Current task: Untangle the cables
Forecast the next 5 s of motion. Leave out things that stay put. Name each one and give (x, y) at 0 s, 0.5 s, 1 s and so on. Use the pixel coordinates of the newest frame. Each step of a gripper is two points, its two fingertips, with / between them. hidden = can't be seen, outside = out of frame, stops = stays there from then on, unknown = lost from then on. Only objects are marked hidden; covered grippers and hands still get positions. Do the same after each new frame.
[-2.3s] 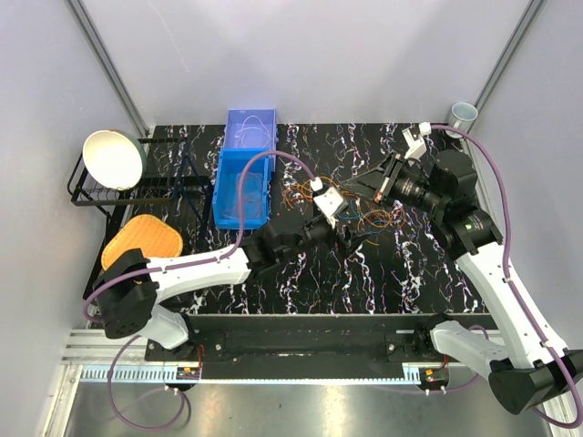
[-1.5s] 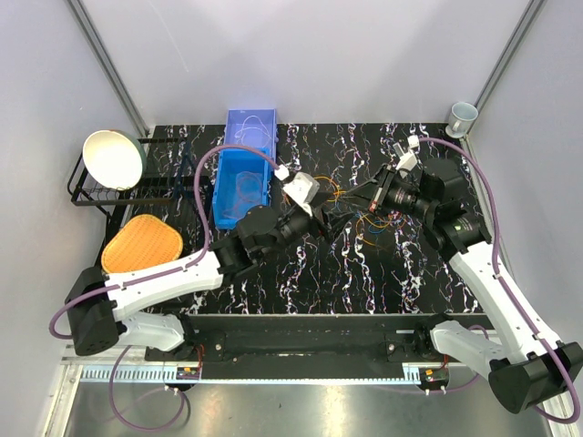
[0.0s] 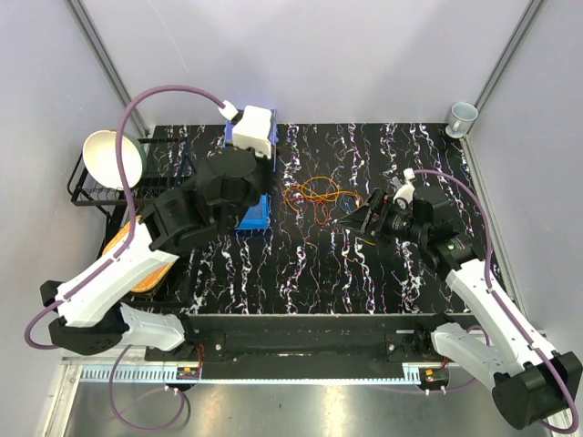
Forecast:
dark brown cable: (282, 182) (264, 160) (246, 139) (230, 120) (218, 114) (219, 122) (227, 143) (235, 169) (242, 194) stops
robot's left gripper: (271, 156)/(271, 156) (218, 109)/(218, 109) (189, 92)/(189, 92) (195, 66)/(195, 66) (171, 31)/(171, 31) (169, 27)/(169, 27) (210, 100)/(210, 100) (218, 149)/(218, 149) (238, 167)/(238, 167) (239, 188)/(239, 188) (222, 185)/(249, 180)
robot's right gripper: (338, 222)/(353, 232) (338, 228)/(354, 237) (335, 238)/(351, 249) (335, 240)/(350, 250) (335, 245)/(349, 255) (333, 247)/(346, 257) (331, 248)/(344, 257) (330, 247)/(343, 256) (331, 251)/(343, 260) (332, 253)/(345, 262) (332, 247)/(347, 256)

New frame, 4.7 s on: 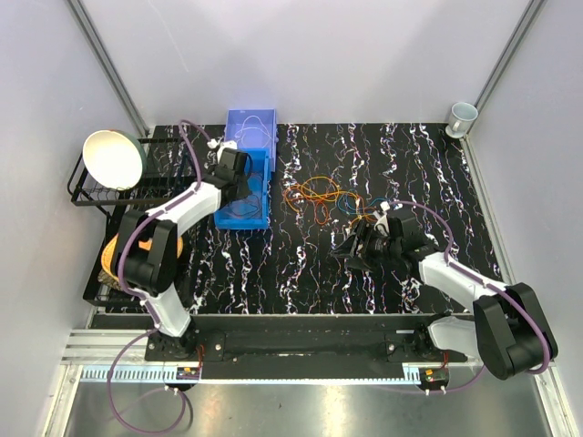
yellow cable: (335, 202) (335, 202) (335, 202) (335, 202) (335, 202) (340, 190) (357, 146) (372, 111) (350, 195) (344, 143) (326, 200)
blue cable: (362, 214) (362, 214) (362, 214) (362, 214) (362, 214) (358, 208) (345, 187) (334, 171) (357, 242) (318, 203) (324, 261)
orange cable: (338, 209) (338, 209) (338, 209) (338, 209) (338, 209) (336, 205) (328, 189) (322, 176) (325, 199) stops
robot's left gripper: (241, 193)/(241, 193) (215, 180)/(249, 175) (194, 241)/(227, 240) (197, 242)/(231, 241) (196, 241)/(230, 241) (196, 241)/(230, 240) (196, 242)/(230, 241) (196, 242)/(230, 241) (196, 242)/(230, 241) (196, 242)/(230, 241) (234, 228)/(264, 231)
robot's right gripper: (332, 253)/(345, 262) (332, 234)/(348, 243) (350, 207)/(372, 214) (361, 207)/(381, 213) (353, 205)/(364, 208) (354, 205)/(357, 206) (354, 163)/(354, 163) (406, 77)/(406, 77) (351, 158)/(351, 158) (386, 91)/(386, 91) (341, 155)/(341, 155)

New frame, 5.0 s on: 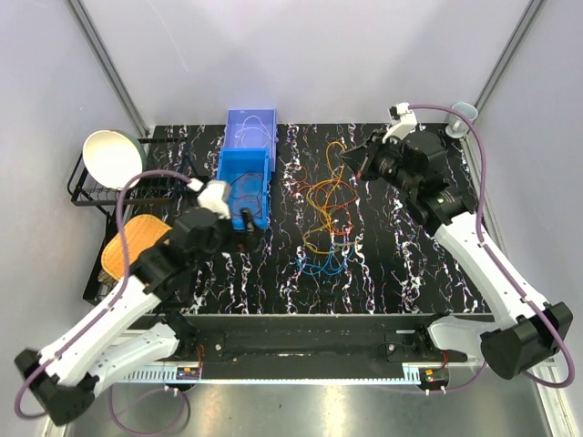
yellow cable: (326, 200) (335, 192) (337, 189) (337, 189) (336, 189) (337, 201) (329, 197) (325, 188) (325, 181) (324, 180) (322, 165)
blue cable: (324, 261) (328, 248) (329, 242) (329, 242) (323, 238) (318, 229) (312, 217) (310, 211) (310, 212) (308, 211) (315, 218)
robot's left gripper: (234, 228)/(264, 231) (294, 191)/(321, 205) (314, 184)/(338, 201) (313, 186)/(338, 203) (313, 193)/(329, 203) (321, 198)/(321, 198) (313, 169)/(313, 169) (313, 167)/(313, 167) (312, 166)/(312, 166) (314, 164)/(314, 164) (309, 148)/(309, 148)
robot's right gripper: (341, 155)/(341, 155) (353, 151)/(353, 151) (351, 152)/(351, 152) (350, 154)/(350, 154) (347, 156)/(347, 156) (344, 159)/(357, 159) (344, 222)/(360, 230) (323, 229)/(335, 232) (318, 225)/(331, 224) (316, 218)/(321, 216) (330, 218)/(330, 218)

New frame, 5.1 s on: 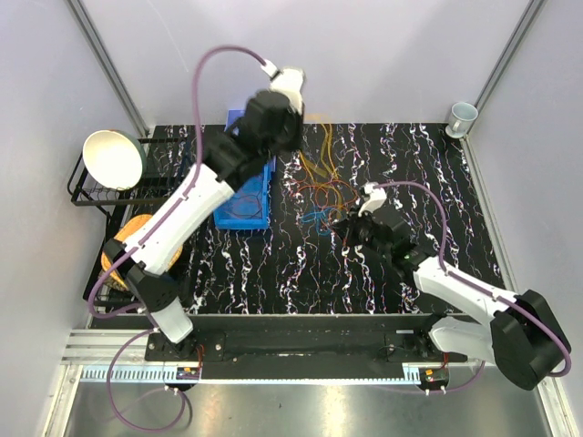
yellow cable: (321, 159) (289, 124) (272, 98) (259, 93) (254, 112) (255, 132) (252, 139) stops
blue cable: (318, 220) (330, 233) (329, 241) (321, 246) (314, 247) (313, 247) (313, 247) (315, 238) (318, 224) (331, 227) (333, 233)
robot's left gripper: (301, 129)/(301, 129) (270, 98)/(270, 98) (244, 67)/(244, 67) (234, 61)/(234, 61) (232, 78)/(232, 78) (241, 123)/(241, 123) (233, 122)/(259, 116) (229, 110)/(261, 106) (271, 213)/(298, 223) (285, 208)/(311, 220) (295, 213)/(320, 225)
robot's right gripper: (333, 225)/(333, 225) (338, 242)/(338, 242) (336, 251)/(336, 251) (328, 261)/(328, 261) (323, 260)/(323, 260) (323, 260)/(323, 260) (323, 260)/(323, 260) (324, 250)/(324, 250) (328, 220)/(328, 220) (337, 223)/(337, 223) (340, 228)/(340, 228)

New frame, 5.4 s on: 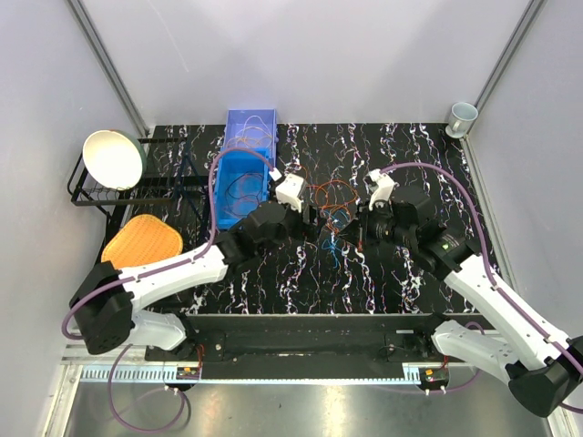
blue cable: (334, 239) (326, 239) (314, 238) (294, 231) (293, 235) (295, 245) (298, 245) (300, 246) (311, 243) (306, 252) (305, 249)
robot's left gripper: (300, 208)/(325, 219) (309, 206)/(321, 211) (303, 201)/(303, 201) (279, 180)/(279, 180) (283, 183)/(283, 183) (288, 187)/(288, 187) (290, 185)/(290, 185) (276, 184)/(305, 191) (260, 197)/(285, 211) (280, 209)/(291, 228) (294, 213)/(297, 221)
robot's right gripper: (338, 234)/(338, 234) (337, 235)/(337, 235) (347, 240)/(347, 240) (353, 241)/(374, 240) (319, 224)/(331, 221) (299, 218)/(308, 216) (292, 227)/(298, 225) (294, 228)/(294, 228) (306, 230)/(306, 230) (304, 244)/(304, 244) (301, 245)/(301, 245)

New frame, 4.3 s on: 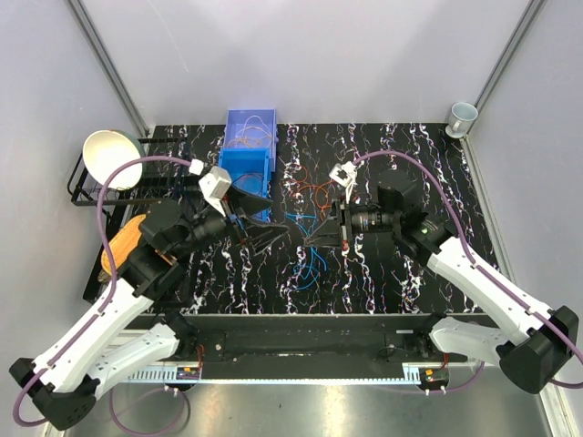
blue cable: (307, 254) (306, 250) (304, 241) (295, 202) (279, 133) (264, 92) (254, 108) (255, 130) (254, 138) stops
robot's left gripper: (274, 203)/(289, 225) (289, 208)/(296, 226) (295, 213)/(295, 213) (277, 157)/(277, 157) (267, 117)/(267, 117) (244, 46)/(244, 46) (240, 103)/(240, 103) (229, 113)/(254, 105) (229, 113)/(255, 104) (263, 124)/(294, 122) (299, 170)/(329, 175)
robot's right gripper: (305, 241)/(305, 241) (302, 245)/(302, 245) (300, 243)/(300, 243) (308, 262)/(309, 261) (310, 258)/(312, 258) (311, 263)/(312, 263) (309, 267)/(310, 267) (306, 265)/(307, 265) (310, 253)/(315, 253) (325, 232)/(347, 231) (357, 228)/(387, 234)

